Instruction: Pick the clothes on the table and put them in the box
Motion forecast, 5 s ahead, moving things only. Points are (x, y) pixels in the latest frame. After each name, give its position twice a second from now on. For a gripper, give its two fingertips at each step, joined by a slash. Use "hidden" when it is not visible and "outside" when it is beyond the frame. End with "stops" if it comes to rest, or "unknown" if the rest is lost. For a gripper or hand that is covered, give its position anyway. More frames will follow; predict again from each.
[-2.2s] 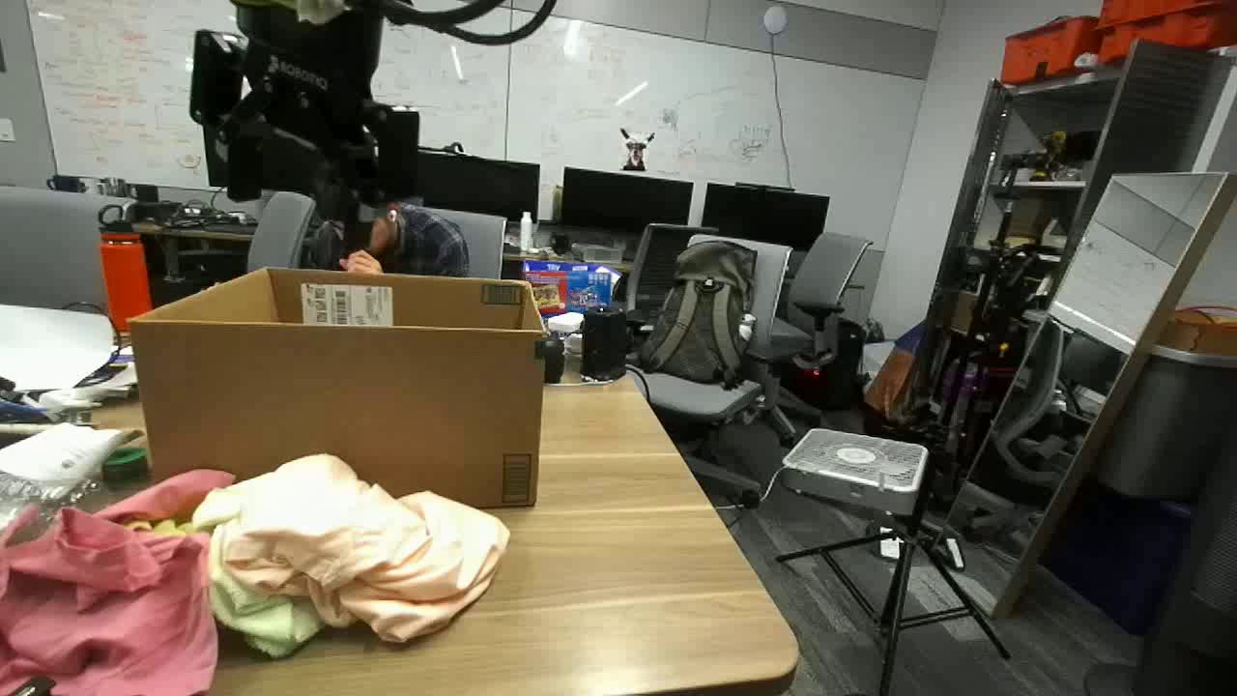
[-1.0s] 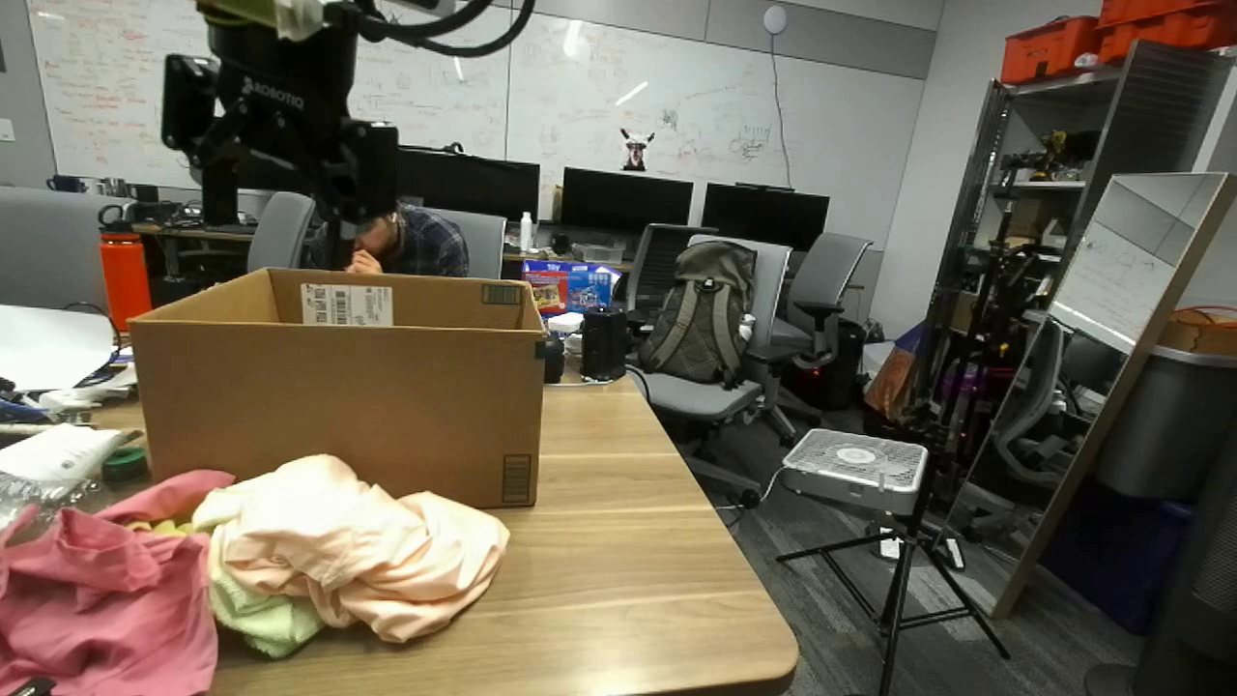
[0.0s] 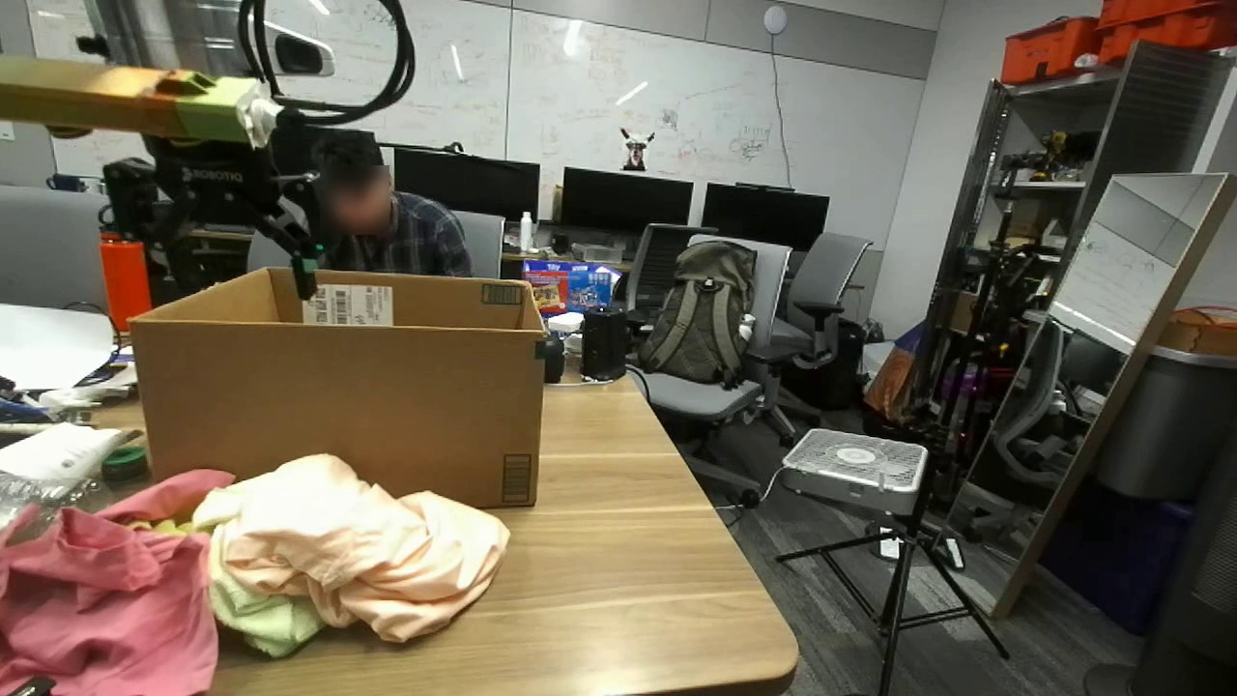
gripper: (307, 295)/(199, 292) (358, 343)/(265, 347) (368, 390)/(278, 396) (331, 443)/(230, 455) (260, 505)/(148, 507) (248, 496)/(145, 476) (289, 492)/(185, 478) (302, 531)/(196, 529) (304, 519)/(204, 524) (330, 511)/(241, 520) (346, 517)/(312, 522)

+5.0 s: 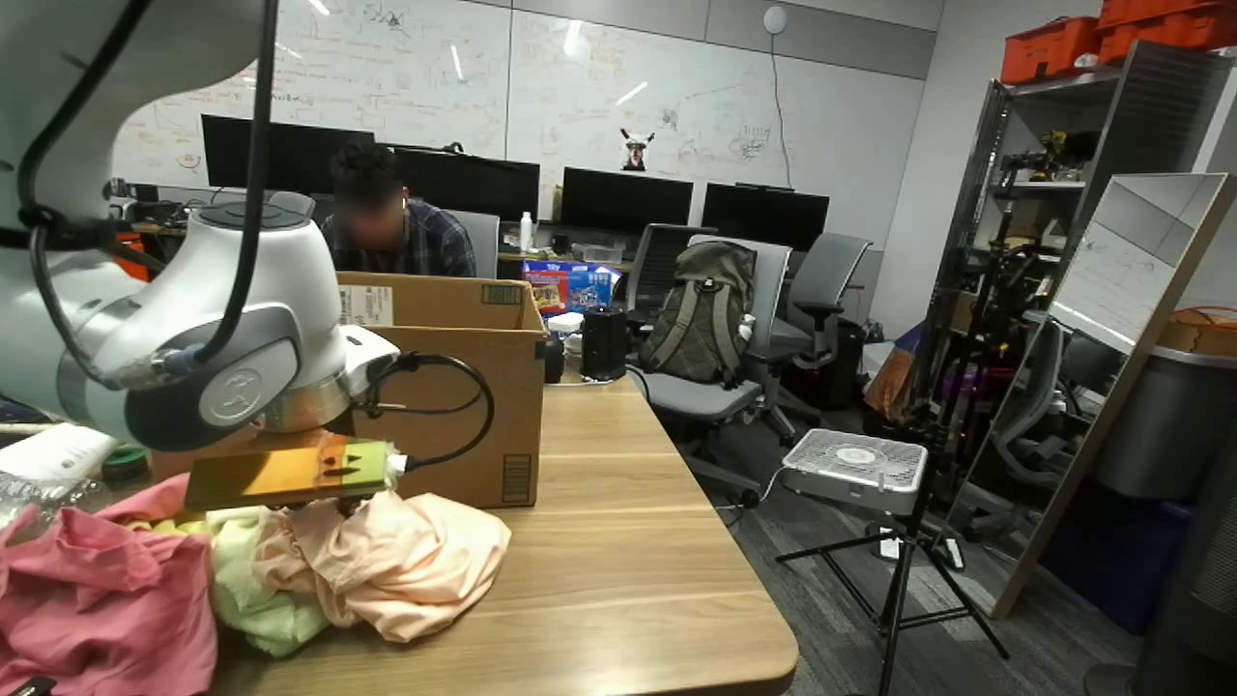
peach garment: (383, 557) (390, 550) (396, 526) (387, 496) (356, 450) (346, 372) (280, 298) (190, 232) (144, 180) (127, 128) (139, 96)
light green cloth: (271, 574) (272, 563) (276, 543) (274, 515) (267, 474) (267, 414) (205, 334) (106, 269) (68, 218) (56, 172) (72, 140)
gripper: (346, 517)/(312, 522) (343, 489)/(337, 490) (346, 411)/(340, 411) (320, 343)/(315, 343) (283, 258)/(277, 256) (302, 164)/(297, 162) (240, 93)/(235, 90) (153, 4)/outside outside outside outside

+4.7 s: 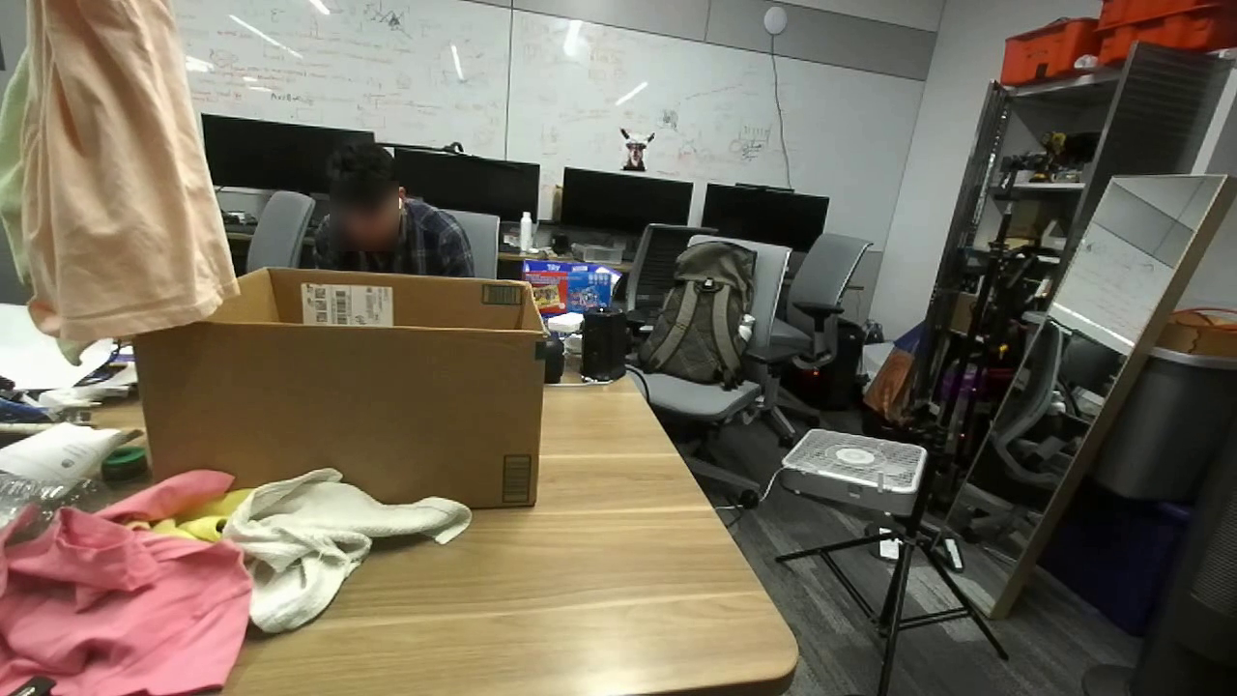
peach garment: (124, 112) (148, 88) (186, 73) (188, 54) (192, 44) (211, 43) (228, 43) hidden hidden hidden hidden
light green cloth: (54, 153) (83, 134) (143, 116) (153, 98) (166, 89) (191, 86) (213, 83) hidden hidden hidden hidden

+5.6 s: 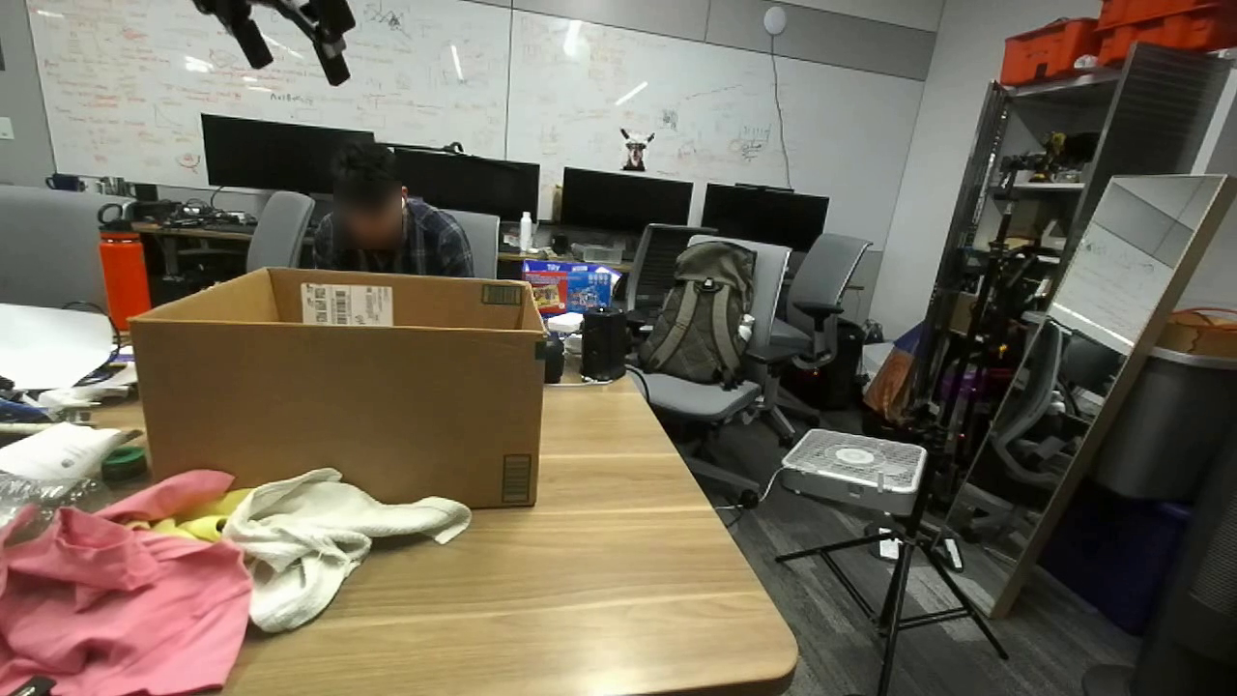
gripper: (340, 83)/(267, 70) (351, 199)/(267, 200) (356, 274)/(265, 284) (348, 360)/(255, 378) (353, 451)/(257, 481) (305, 535)/(200, 555) (251, 584)/(144, 584) (194, 591)/(83, 581) (185, 570)/(72, 559) (219, 555)/(111, 546) (260, 586)/(150, 590)

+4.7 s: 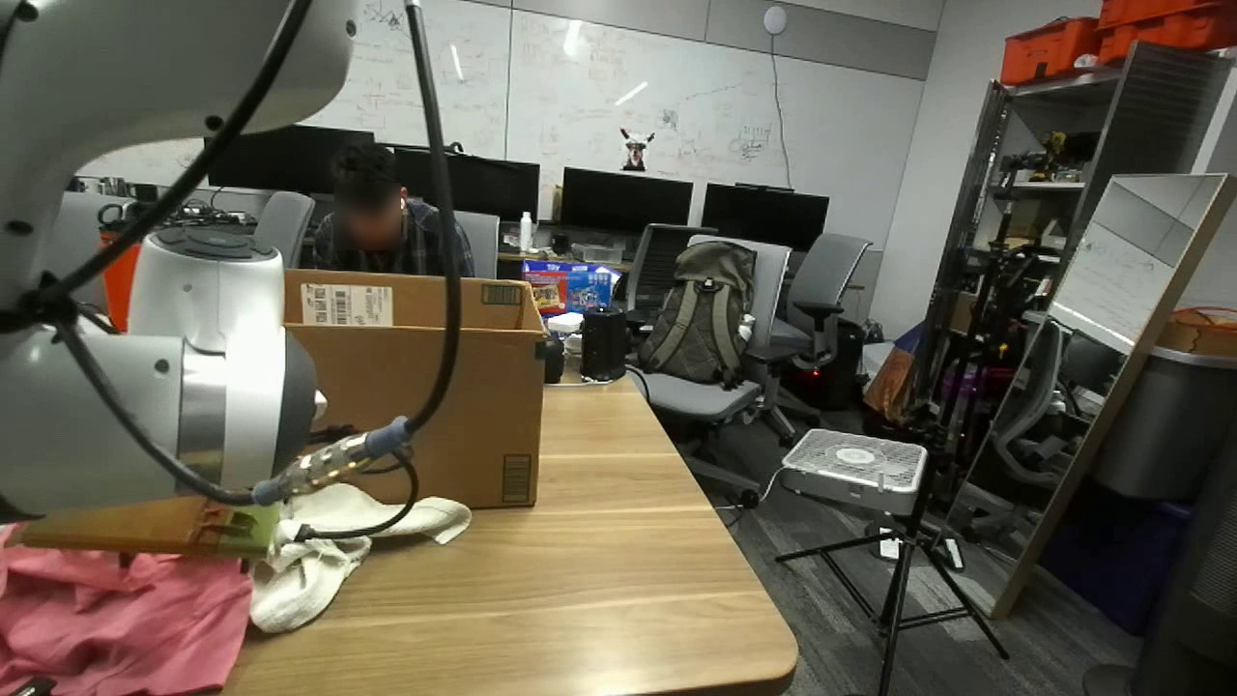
gripper: (238, 562)/(129, 558) (250, 601)/(137, 607) (188, 645)/(63, 649) (183, 653)/(58, 654) (265, 649)/(150, 657) (285, 649)/(172, 665) (297, 649)/(185, 683) (291, 651)/outside (281, 660)/outside (242, 690)/outside outside

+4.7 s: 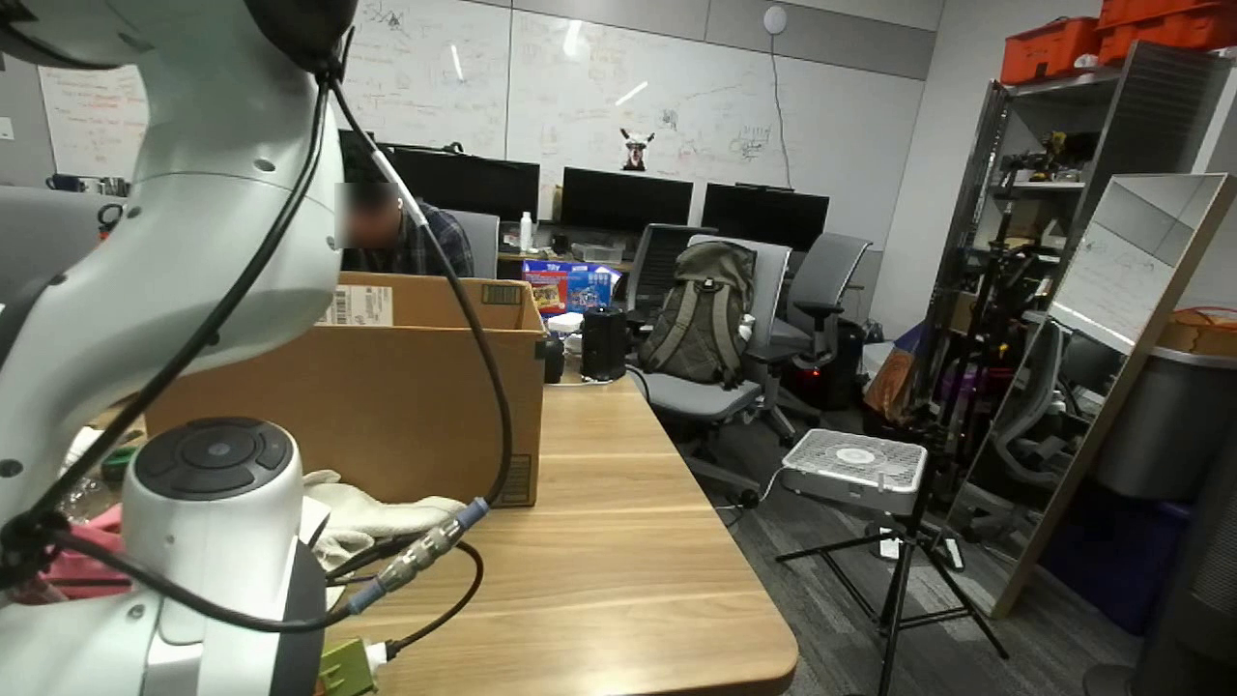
pink shirt: (120, 599) (116, 597) (110, 574) (104, 549) (117, 496) (148, 420) (179, 343) (152, 267) (100, 203) (79, 150) (56, 101)
gripper: outside (216, 694)/(216, 694) (190, 652)/(190, 652) (198, 495)/(198, 495) (243, 345)/(243, 345) (243, 226)/(243, 226) (210, 143)/(210, 143) (116, 53)/(116, 53) outside outside outside

